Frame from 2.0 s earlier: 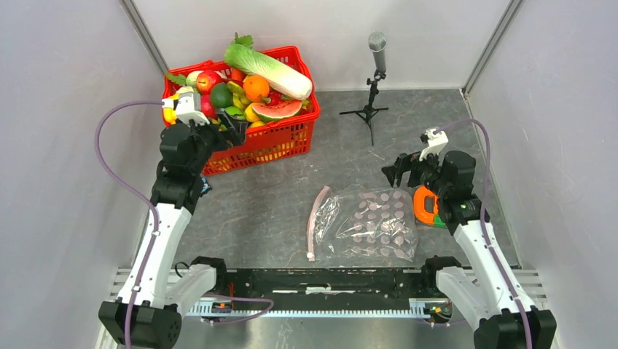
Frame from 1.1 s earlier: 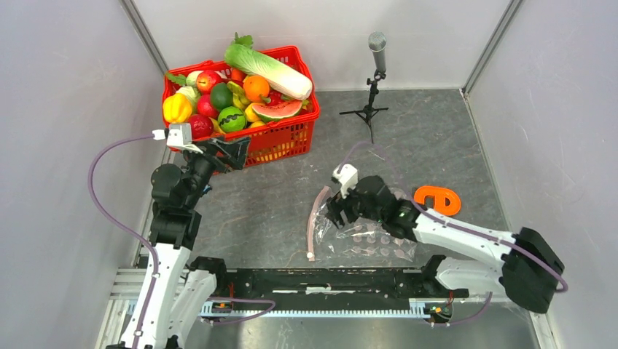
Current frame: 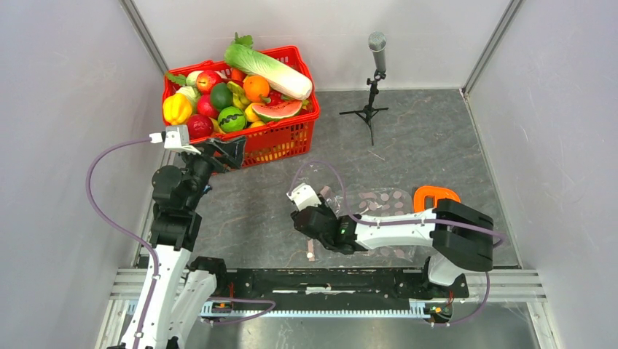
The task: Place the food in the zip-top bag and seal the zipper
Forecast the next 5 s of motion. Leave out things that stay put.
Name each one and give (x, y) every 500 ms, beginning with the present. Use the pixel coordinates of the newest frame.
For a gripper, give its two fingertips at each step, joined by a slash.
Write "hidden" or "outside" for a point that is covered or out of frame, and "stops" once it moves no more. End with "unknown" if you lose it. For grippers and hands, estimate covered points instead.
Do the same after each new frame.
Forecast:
clear zip-top bag with pink dots: (363, 224) (363, 224) (364, 224) (364, 224) (364, 223) (364, 223) (364, 223) (365, 222) (370, 214) (375, 205) (376, 211)
robot's left gripper: (219, 137)/(243, 135) (219, 141)/(243, 138) (229, 147)/(251, 148) (246, 153)/(265, 158) (274, 167)/(289, 176) (284, 175)/(300, 185) (268, 172)/(289, 178) (227, 171)/(252, 169) (233, 174)/(259, 171) (276, 181)/(298, 187) (311, 191)/(324, 200)
robot's right gripper: (306, 220)/(320, 211) (313, 216)/(319, 212) (320, 210)/(320, 210) (329, 195)/(329, 195) (333, 187)/(333, 187) (340, 183)/(340, 183) (310, 206)/(326, 197) (311, 211)/(327, 204) (331, 205)/(331, 205) (339, 195)/(339, 195) (336, 205)/(336, 205)

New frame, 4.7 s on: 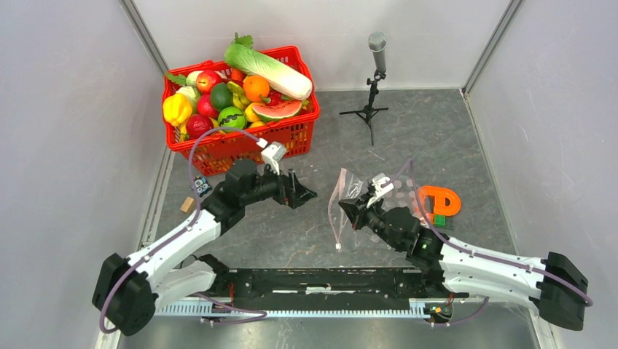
clear zip-top bag with pink dots: (377, 209) (375, 213) (373, 217) (374, 215) (377, 211) (381, 204) (379, 199) (375, 197) (366, 195) (357, 181) (350, 172)
robot's left gripper: (300, 185)/(316, 193) (316, 195)/(327, 203) (296, 184)/(313, 188) (262, 183)/(285, 182) (253, 184)/(277, 182) (267, 188)/(290, 188) (308, 187)/(324, 191) (325, 185)/(337, 187) (320, 175)/(320, 175) (320, 163)/(320, 163) (318, 161)/(318, 161)
robot's right gripper: (339, 201)/(339, 201) (335, 206)/(335, 206) (327, 213)/(337, 206) (312, 229)/(329, 217) (330, 225)/(340, 219) (343, 212)/(343, 212) (346, 197)/(346, 197) (342, 197)/(342, 197) (340, 194)/(340, 194) (332, 189)/(338, 187) (339, 181)/(339, 181)

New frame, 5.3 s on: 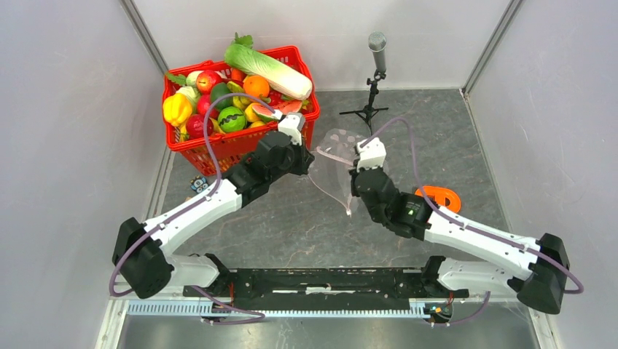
clear zip-top bag with pink dots: (346, 168) (358, 165) (356, 164) (351, 165) (350, 165) (350, 166) (350, 166) (351, 165) (353, 161) (349, 150) (349, 153)
green and white napa cabbage: (268, 71) (268, 71) (268, 71) (268, 71) (268, 71) (269, 71) (270, 71) (275, 62) (285, 47) (297, 110) (305, 125)
robot's left gripper: (312, 156)/(312, 156) (321, 145)/(339, 152) (255, 87)/(282, 87) (240, 51)/(266, 47) (231, 63)/(254, 53) (237, 67)/(257, 56) (251, 58)/(251, 58) (254, 44)/(254, 44) (259, 18)/(259, 18) (273, 86)/(273, 86) (281, 99)/(281, 99)
robot's right gripper: (355, 168)/(355, 168) (357, 166)/(357, 166) (348, 164)/(348, 164) (342, 165)/(342, 165) (343, 166)/(343, 166) (342, 167)/(342, 167) (342, 167)/(342, 167) (343, 167)/(343, 167) (352, 163)/(352, 163) (341, 148)/(341, 148) (337, 149)/(337, 149)

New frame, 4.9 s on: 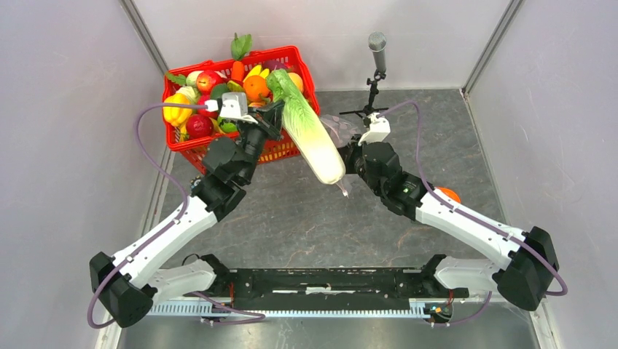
clear zip-top bag with pink dots: (349, 152) (351, 156) (353, 158) (355, 159) (355, 161) (354, 161) (357, 175) (360, 184) (360, 181) (358, 169) (359, 164)
green and white napa cabbage: (306, 126) (298, 119) (300, 119) (303, 121) (302, 122) (309, 129) (318, 145) (329, 161) (338, 170) (344, 173) (345, 179)
robot's left gripper: (282, 100)/(282, 100) (274, 98)/(274, 98) (289, 98)/(289, 98) (284, 99)/(284, 99) (290, 104)/(290, 104) (294, 111)/(294, 111) (300, 128)/(300, 128) (313, 136)/(315, 136) (289, 130)/(317, 135) (280, 140)/(303, 146) (319, 176)/(327, 179)
robot's right gripper: (337, 149)/(337, 149) (339, 150)/(339, 150) (340, 154)/(340, 154) (345, 151)/(345, 151) (341, 148)/(341, 148) (336, 145)/(336, 145) (335, 144)/(335, 144) (332, 148)/(332, 148) (340, 146)/(340, 146) (355, 136)/(355, 136) (351, 142)/(351, 142)

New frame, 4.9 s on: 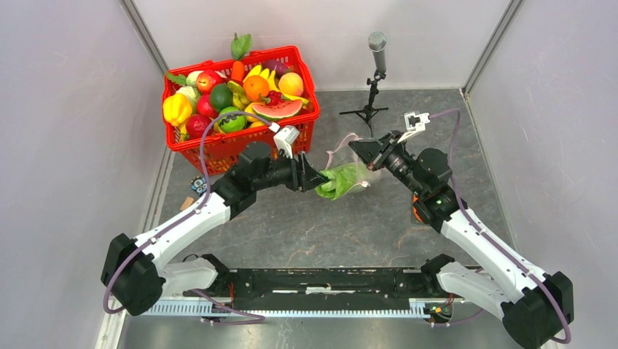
clear zip-top bag with pink dots: (359, 164) (354, 163) (349, 161) (375, 150) (354, 158) (353, 157) (353, 157) (353, 157) (359, 161) (347, 150) (341, 146)
green and white napa cabbage: (346, 179) (344, 175) (341, 172) (350, 161) (340, 168) (338, 179) (342, 183) (342, 183) (343, 180) (343, 165) (342, 159)
robot's left gripper: (317, 175)/(327, 179) (327, 171)/(327, 171) (333, 160)/(333, 160) (331, 149)/(331, 149) (329, 148)/(329, 148) (316, 164)/(330, 172) (305, 163)/(321, 169) (313, 169)/(329, 175) (321, 167)/(326, 169) (334, 143)/(334, 143) (330, 120)/(330, 120)
robot's right gripper: (351, 141)/(351, 141) (347, 147)/(347, 147) (342, 151)/(342, 151) (336, 137)/(336, 137) (340, 152)/(340, 152) (347, 158)/(347, 158) (348, 158)/(348, 158) (348, 158)/(348, 158) (346, 158)/(346, 158) (353, 141)/(353, 141) (364, 134)/(364, 134)

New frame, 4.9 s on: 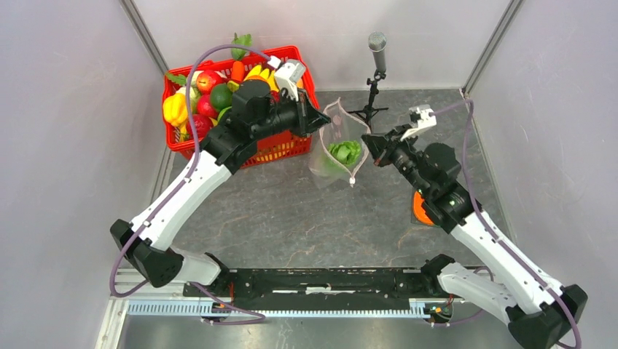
clear zip-top bag with pink dots: (339, 144) (353, 168) (363, 186) (357, 183) stops
green and white napa cabbage: (341, 157) (352, 177) (358, 192) (351, 190) (353, 193) stops
robot's left gripper: (330, 119)/(330, 119) (329, 132)/(329, 132) (323, 171)/(323, 171) (315, 168)/(315, 168) (300, 160)/(317, 167) (265, 121)/(292, 123) (239, 95)/(267, 92) (234, 91)/(259, 87) (228, 93)/(253, 86) (238, 78)/(265, 76) (255, 70)/(279, 79)
robot's right gripper: (364, 134)/(364, 134) (363, 123)/(363, 123) (344, 164)/(344, 164) (347, 180)/(347, 180) (348, 170)/(348, 170) (346, 171)/(346, 171) (343, 171)/(343, 171) stops

